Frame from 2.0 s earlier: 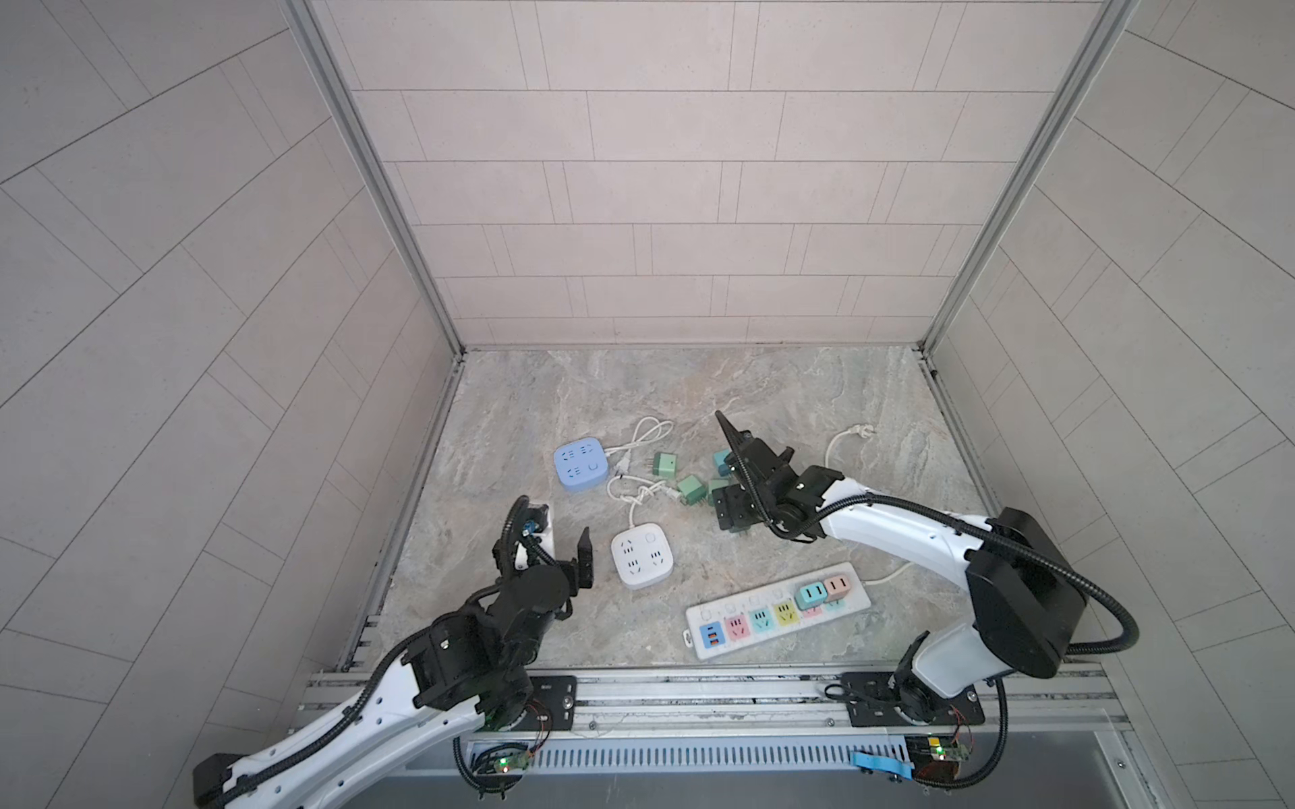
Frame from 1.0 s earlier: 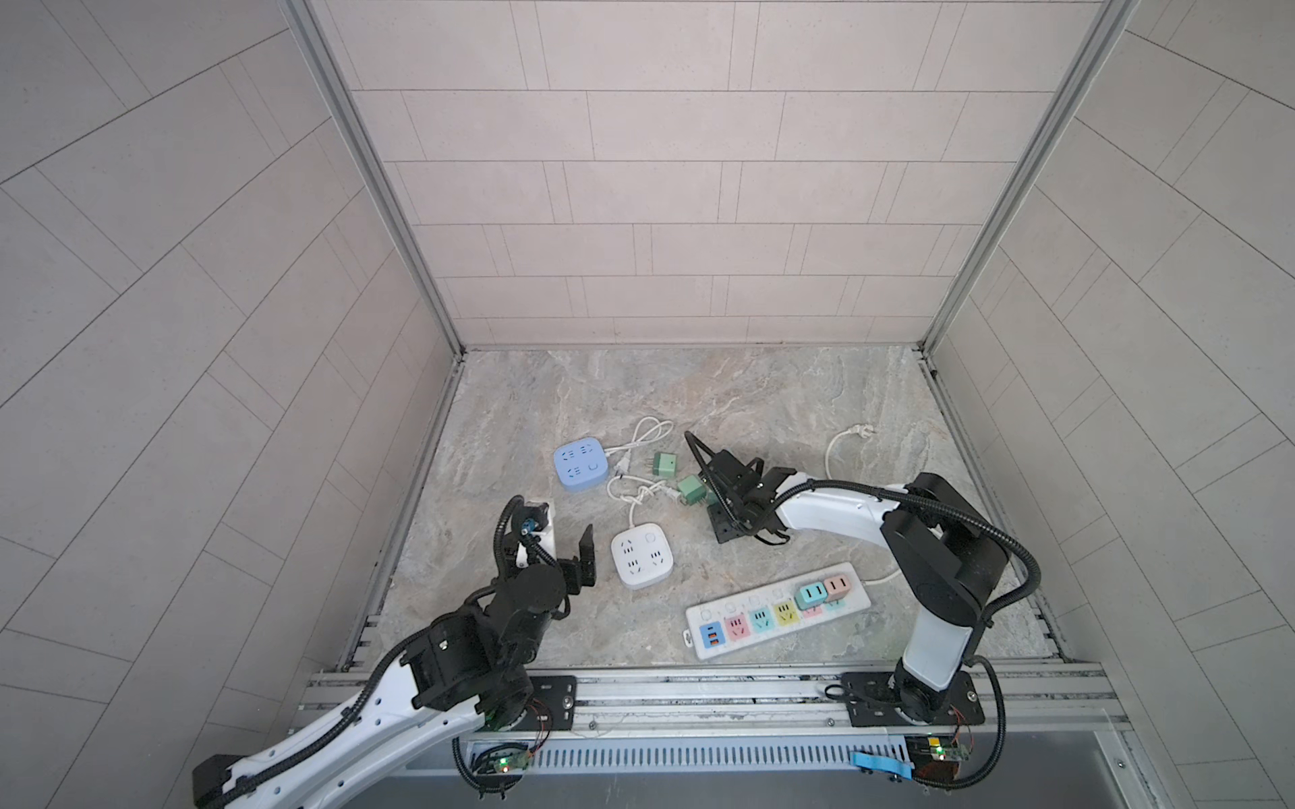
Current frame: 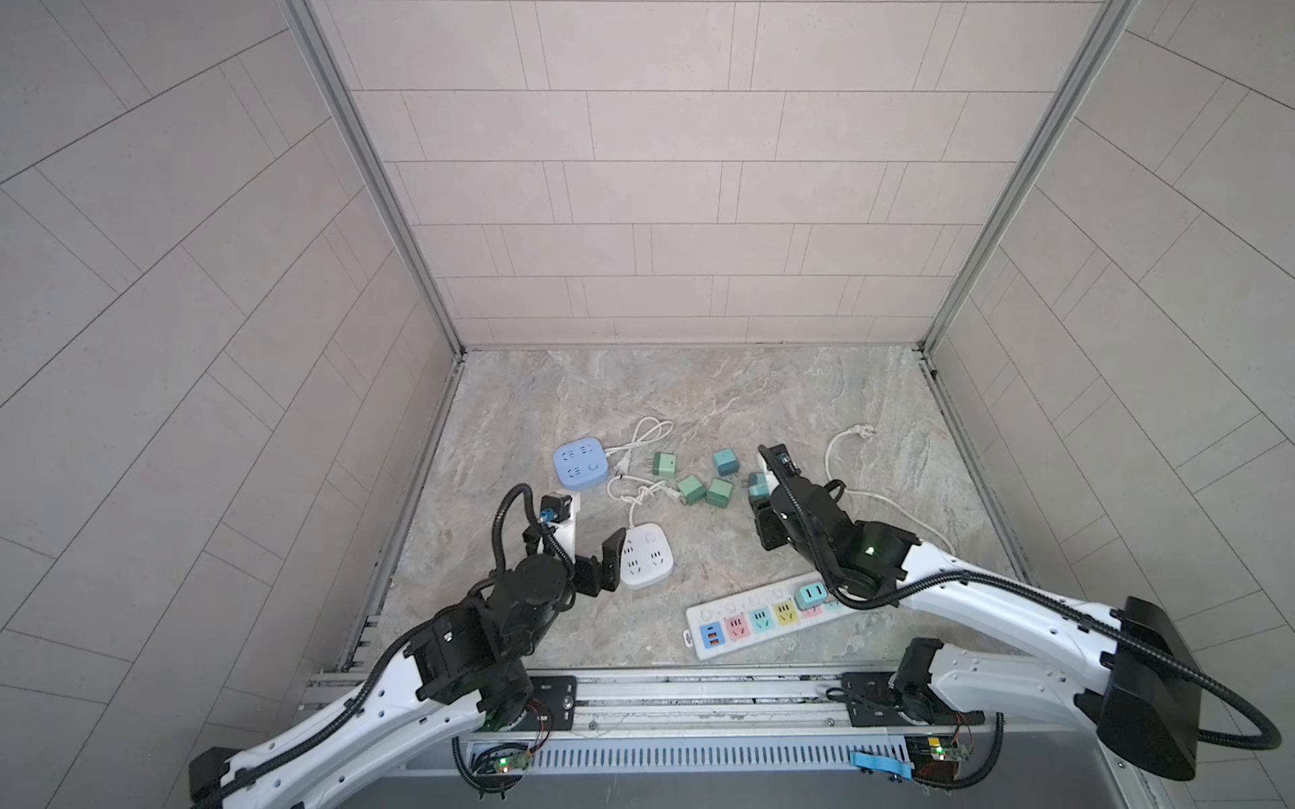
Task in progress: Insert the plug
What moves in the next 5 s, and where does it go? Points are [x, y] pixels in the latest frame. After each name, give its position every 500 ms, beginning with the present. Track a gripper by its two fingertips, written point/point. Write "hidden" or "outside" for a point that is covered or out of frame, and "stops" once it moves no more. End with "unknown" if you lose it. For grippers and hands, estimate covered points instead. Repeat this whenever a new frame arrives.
teal plug adapter: hidden hidden [749, 531] [732, 551] [728, 554] [733, 552] [737, 550] [736, 549] [713, 540] [714, 544] [735, 560]
left gripper: [544, 522]/[625, 528] [592, 517]/[654, 528] [636, 516]/[681, 535] [692, 539]/[715, 551] [714, 544]/[727, 559] [721, 542]/[734, 559] [725, 540]/[739, 558] [724, 539]/[738, 557] [703, 531]/[719, 548] [704, 537]/[720, 553] [740, 567]/[751, 583]
right gripper: [759, 514]/[781, 504] [753, 525]/[774, 510] [742, 542]/[759, 519] [724, 563]/[730, 535] [720, 566]/[724, 540] [725, 564]/[729, 538] [729, 562]/[733, 536] [736, 556]/[744, 531] [774, 512]/[815, 494] [816, 488]/[890, 487] [846, 489]/[940, 505]

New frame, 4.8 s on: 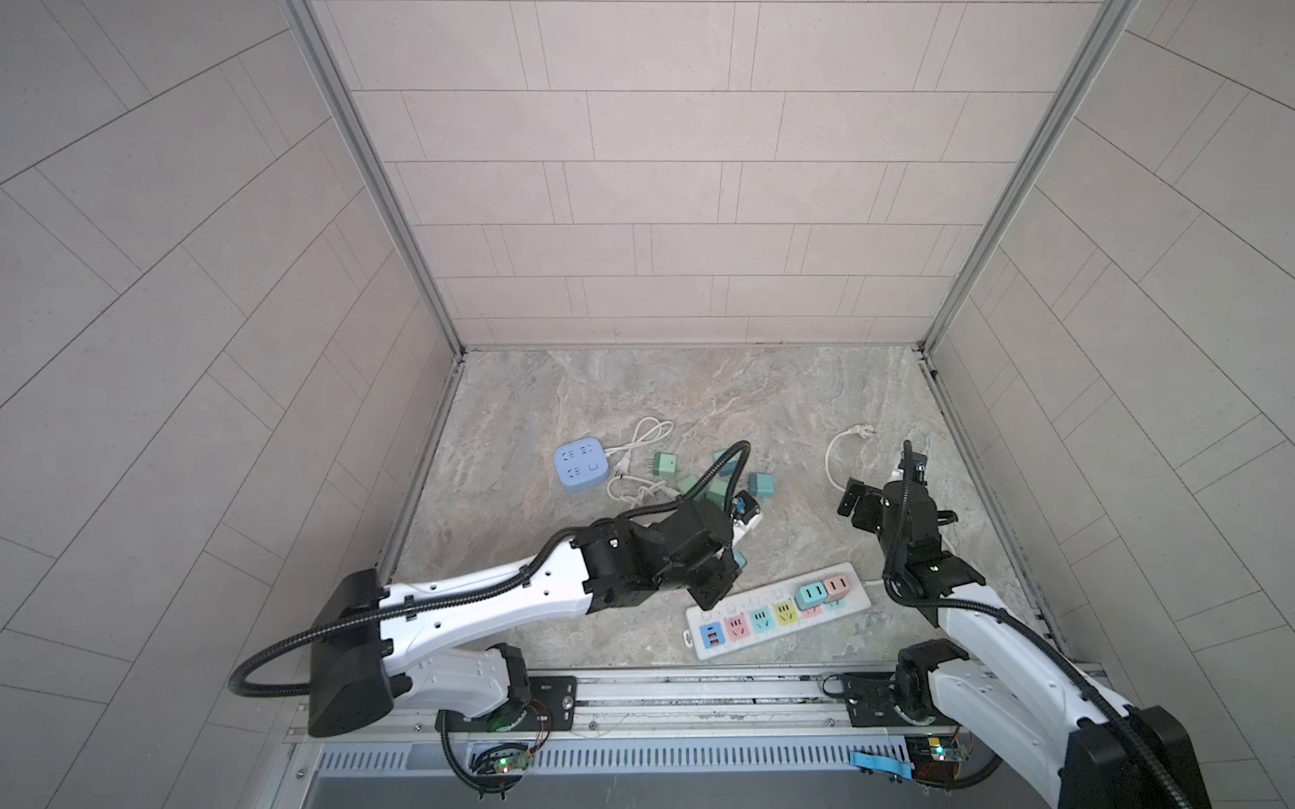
left gripper: [724, 554]/[739, 570] [763, 587]/[771, 603] [775, 583]/[783, 602] [782, 587]/[790, 605] [784, 589]/[792, 607] [785, 591]/[793, 609] [785, 593]/[793, 611] [785, 593]/[793, 611] [785, 593]/[793, 611] [785, 592]/[793, 612] [762, 566]/[775, 595]

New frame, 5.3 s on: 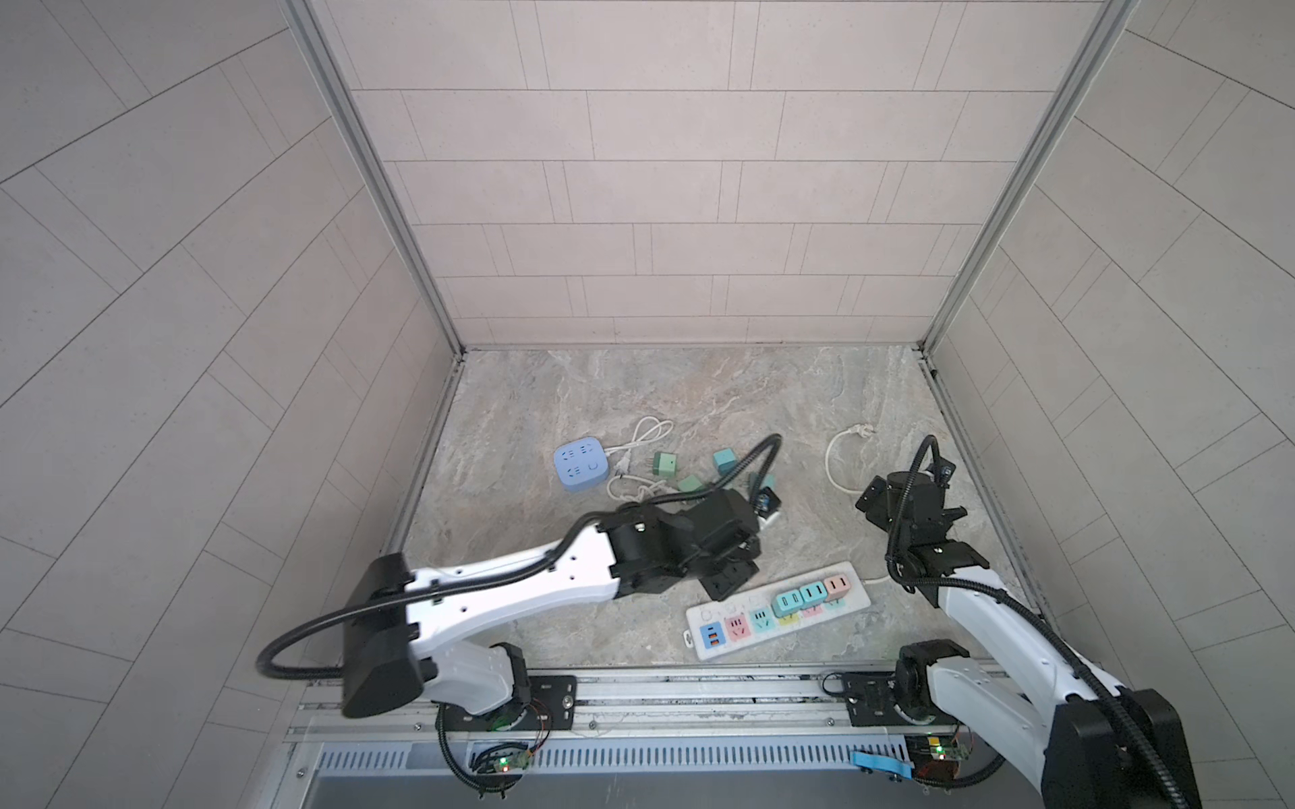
teal plug adapter: [761, 483] [761, 483] [761, 483] [761, 483] [761, 483] [761, 483] hidden hidden [743, 493] [723, 515] [724, 547]
left gripper: [732, 536]/[753, 572] [599, 526]/[660, 532] [597, 522]/[657, 527] [595, 524]/[656, 530] [595, 524]/[656, 530] [593, 524]/[654, 528] [591, 524]/[652, 530] [594, 525]/[653, 532] [619, 529]/[674, 540] [643, 519]/[683, 532] [665, 516]/[692, 531]
right gripper: [860, 491]/[955, 508] [797, 479]/[878, 467] [761, 457]/[825, 444] [743, 457]/[793, 449] [745, 483]/[787, 479] [755, 502]/[783, 496] [758, 508]/[783, 502] [759, 511]/[783, 505] [743, 506]/[766, 495] [718, 529]/[733, 505] [718, 561]/[727, 531]

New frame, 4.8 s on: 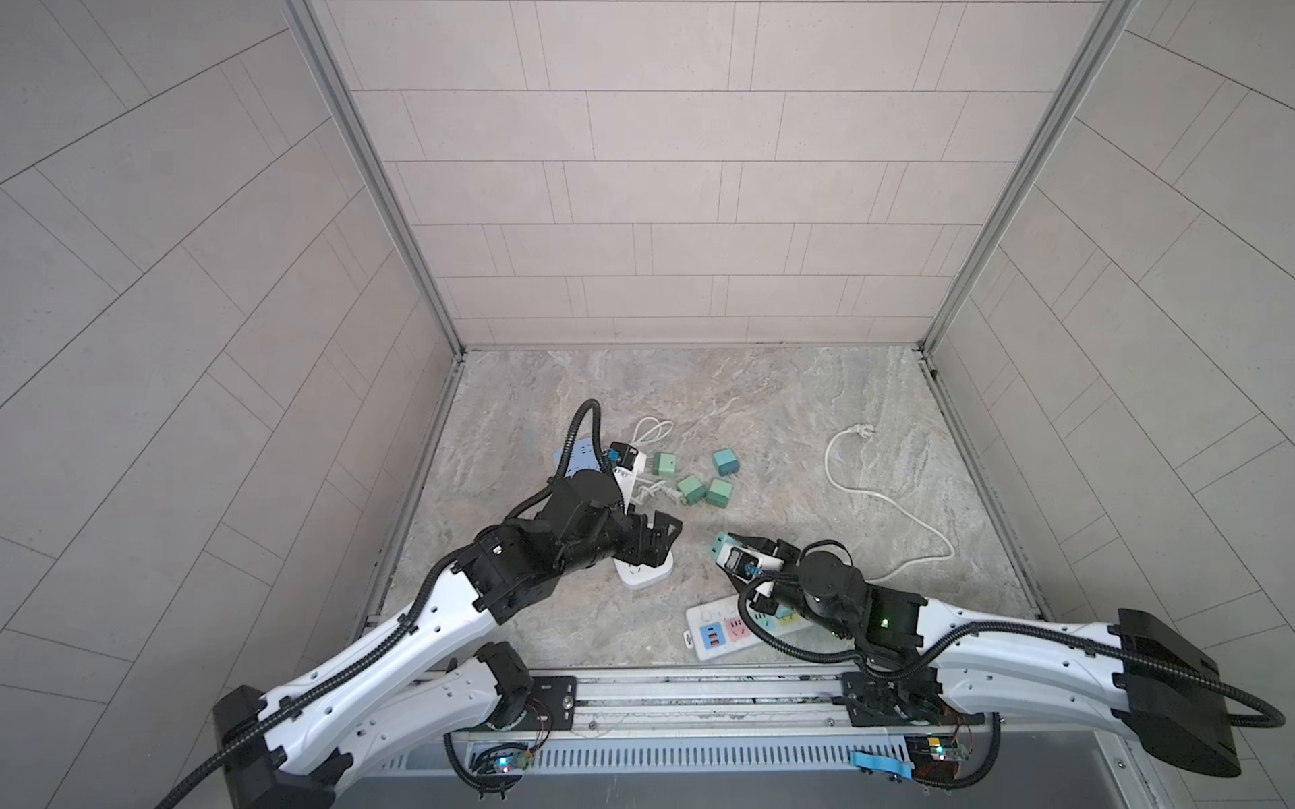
teal plug adapter: [724, 548] [723, 545] [722, 542] [719, 539] [715, 538] [706, 537] [678, 530] hidden hidden hidden hidden
left gripper: [654, 512]/[682, 526] [683, 523]/[707, 538] [707, 532]/[726, 549] [710, 531]/[726, 550] [706, 529]/[724, 547] [698, 527]/[719, 544] [668, 522]/[692, 538] [684, 556]/[696, 572] [714, 563]/[725, 580] [739, 582]/[748, 600] [757, 597]/[765, 615]
right gripper: [718, 562]/[728, 532] [717, 559]/[724, 529] [716, 556]/[719, 525] [713, 554]/[713, 521] [706, 552]/[707, 519] [704, 555]/[716, 510] [732, 526]/[773, 473] [848, 469]/[935, 485] [862, 484]/[959, 517] [867, 494]/[966, 531] [868, 500]/[967, 536]

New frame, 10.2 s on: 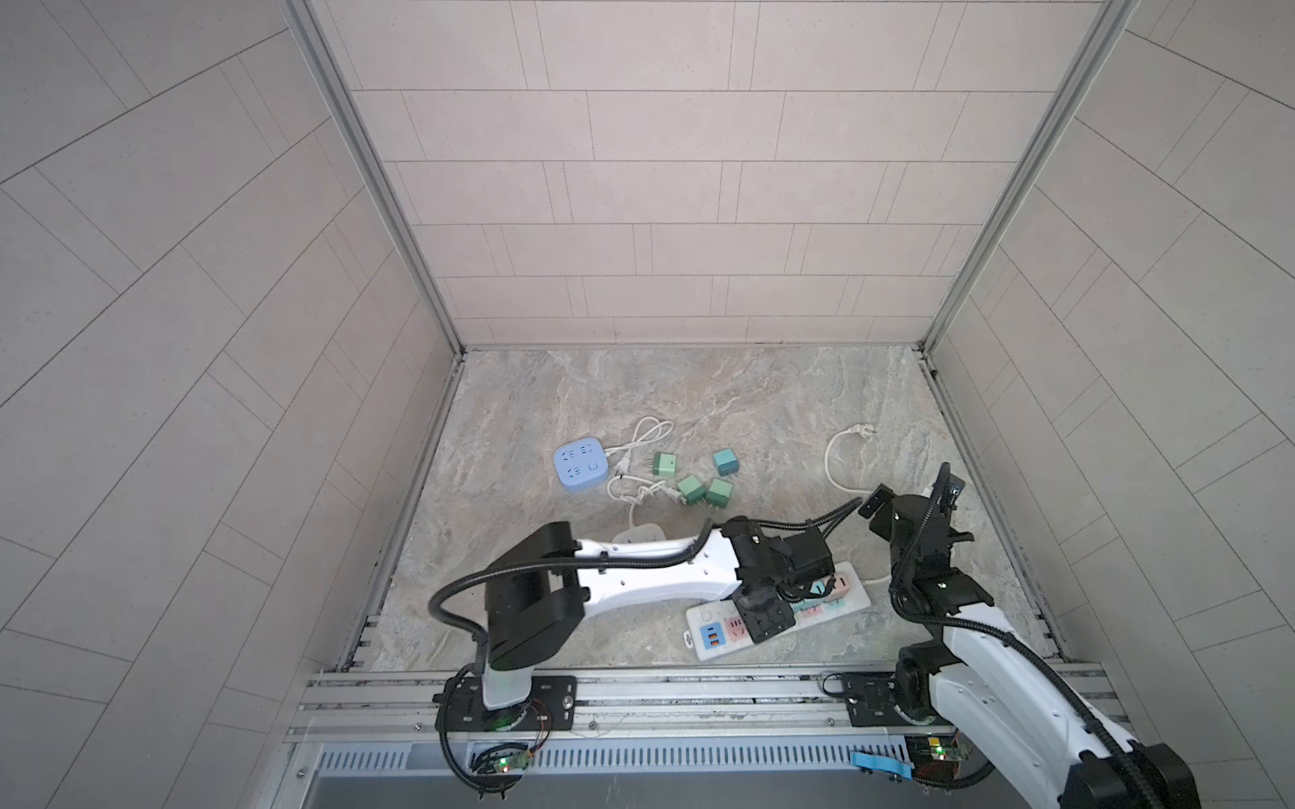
green plug adapter: [718, 491] [718, 491] [718, 491] [719, 492] [721, 496] hidden hidden hidden hidden [745, 496] [730, 519]
left gripper: [755, 589]/[769, 621] [656, 534]/[697, 550] [596, 500]/[658, 508] [586, 495]/[657, 499] [578, 493]/[652, 497] [576, 491]/[650, 496] [578, 491]/[651, 496] [574, 487]/[646, 494] [585, 486]/[649, 495] [622, 492]/[669, 506] [661, 505]/[698, 526]
right gripper: [868, 500]/[967, 536] [839, 489]/[937, 504] [793, 477]/[880, 470] [732, 486]/[795, 466] [715, 494]/[759, 486] [710, 501]/[743, 496] [714, 507]/[741, 501] [730, 489]/[755, 482] [734, 484]/[759, 472] [732, 503]/[752, 483] [721, 531]/[725, 502]

